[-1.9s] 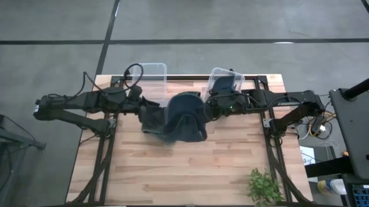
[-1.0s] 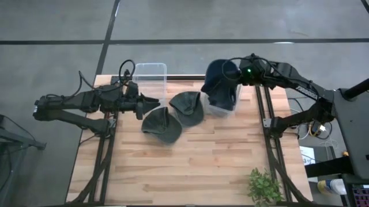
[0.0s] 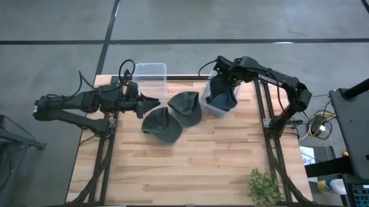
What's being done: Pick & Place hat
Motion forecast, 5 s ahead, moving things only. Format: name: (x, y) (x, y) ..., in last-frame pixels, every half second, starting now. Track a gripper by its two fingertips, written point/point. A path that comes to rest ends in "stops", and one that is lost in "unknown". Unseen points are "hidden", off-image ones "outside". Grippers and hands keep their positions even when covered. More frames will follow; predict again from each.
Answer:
dark green cap: (162, 125) (162, 125) (162, 125) (162, 125) (162, 125) (162, 125) (163, 124) (163, 124) (164, 125) (168, 132) (174, 117)
robot's left gripper: (158, 99)/(160, 102) (158, 99)/(160, 102) (159, 104)/(161, 107) (164, 115)/(166, 120) (166, 131)/(165, 137) (164, 137)/(162, 142) (162, 137)/(160, 142) (163, 136)/(160, 141) (164, 136)/(164, 136) (171, 137)/(171, 137) (179, 115)/(179, 115)
robot's right gripper: (228, 85)/(228, 85) (228, 83)/(231, 82) (225, 80)/(233, 78) (218, 72)/(222, 69) (217, 75)/(221, 71) (217, 75)/(221, 72) (217, 76)/(220, 73) (216, 76)/(220, 73) (216, 77)/(220, 73) (215, 82)/(218, 79) (211, 99)/(212, 100)

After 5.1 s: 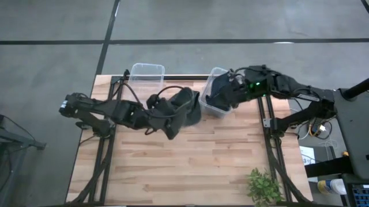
dark green cap: (175, 113) (180, 103) (180, 104) (180, 104) (180, 104) (182, 112) (182, 130) (182, 131) (182, 131) (171, 118) (152, 93)
robot's left gripper: (179, 113)/(179, 113) (179, 113)/(179, 113) (176, 112)/(176, 112) (176, 117)/(176, 117) (178, 121)/(178, 125) (171, 109)/(172, 115) (170, 107)/(172, 112) (174, 112)/(176, 116) (176, 113)/(176, 114) (166, 105)/(166, 105) (140, 81)/(140, 81)
robot's right gripper: (208, 103)/(210, 104) (194, 110)/(198, 112) (192, 104)/(195, 107) (190, 107)/(190, 107) (194, 108)/(194, 108) (197, 114)/(197, 114) (198, 124)/(198, 123) (198, 125)/(198, 125) (199, 125)/(199, 125) (198, 126)/(199, 122) (200, 126)/(200, 120)

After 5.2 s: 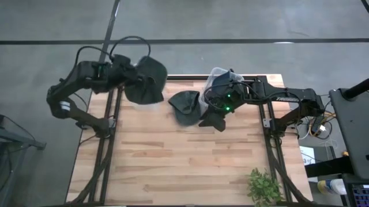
dark green cap: (145, 81) (141, 76) (146, 84) (150, 91) (153, 95) stops
clear plastic bin: (145, 86) (145, 86) (149, 88) (152, 91) stops
robot's left gripper: (135, 71)/(135, 71) (133, 65)/(133, 65) (139, 72)/(140, 72) (143, 82)/(145, 83) (145, 79)/(149, 80) (151, 64)/(156, 65) (152, 53)/(156, 55) (155, 46)/(160, 48) stops
robot's right gripper: (199, 126)/(200, 120) (199, 126)/(200, 120) (195, 121)/(195, 116) (195, 118)/(195, 112) (196, 119)/(196, 114) (196, 121)/(199, 117) (194, 122)/(199, 120) (199, 127)/(204, 127) (202, 128)/(207, 129) (195, 132)/(200, 133) (195, 122)/(201, 124)

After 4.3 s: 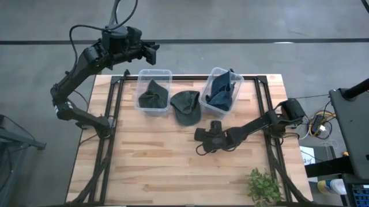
dark green cap: (186, 107) (186, 107) (186, 107) (186, 108) (185, 110) (181, 127) (189, 144) (194, 150) (195, 149) (196, 147) (198, 151)
robot's left gripper: (154, 43)/(158, 46) (153, 44)/(158, 46) (153, 43)/(157, 46) (153, 43)/(157, 46) (153, 43)/(157, 46) (154, 44)/(158, 47) (163, 58)/(165, 63) (169, 87)/(167, 90) (181, 108)/(179, 111) (191, 126)/(189, 129) (192, 122)/(192, 125)
robot's right gripper: (197, 132)/(203, 132) (195, 126)/(201, 127) (195, 119)/(201, 121) (196, 117)/(200, 118) (196, 122)/(196, 122) (195, 133)/(195, 133) (202, 141)/(202, 141) (209, 136)/(209, 136) (215, 135)/(215, 135) stops

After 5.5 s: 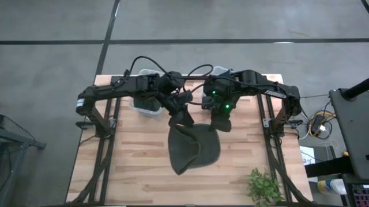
dark green cap: (193, 147) (191, 145) (186, 120) (181, 96) (175, 79) (170, 71) (165, 73) (158, 76) (151, 79) (145, 84) (151, 85)
robot's left gripper: (193, 122)/(192, 126) (192, 123)/(192, 123) (188, 116)/(188, 116) (176, 83)/(176, 83) (161, 58)/(161, 58) (157, 57)/(157, 57) (156, 60)/(156, 60) (148, 57)/(151, 61) (132, 43)/(137, 47) (127, 43)/(132, 47) (128, 45)/(133, 49)
robot's right gripper: (210, 132)/(210, 132) (208, 129)/(208, 129) (207, 125)/(208, 123) (205, 102)/(209, 96) (198, 69)/(204, 67) (191, 64)/(197, 63) (188, 64)/(188, 64) (186, 66)/(187, 66) (175, 69)/(175, 69) (160, 74)/(160, 74) (163, 75)/(163, 75)

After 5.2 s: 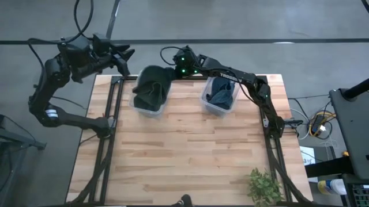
dark green cap: (153, 86) (148, 90) stops
robot's left gripper: (129, 46)/(134, 49) (134, 47)/(139, 51) (134, 48)/(138, 52) (133, 49)/(138, 52) (133, 50)/(138, 54) (141, 57)/(143, 60) (138, 61)/(138, 61) (149, 79)/(149, 79) (149, 92)/(149, 92) (139, 103)/(139, 103) (139, 112)/(139, 112)
robot's right gripper: (166, 77)/(166, 77) (162, 79)/(162, 79) (161, 82)/(161, 82) (158, 76)/(162, 74) (156, 72)/(158, 69) (153, 85)/(153, 85) (165, 92)/(165, 92) (192, 93)/(192, 93) (215, 98)/(215, 98) (226, 115)/(226, 115) (231, 120)/(231, 120)

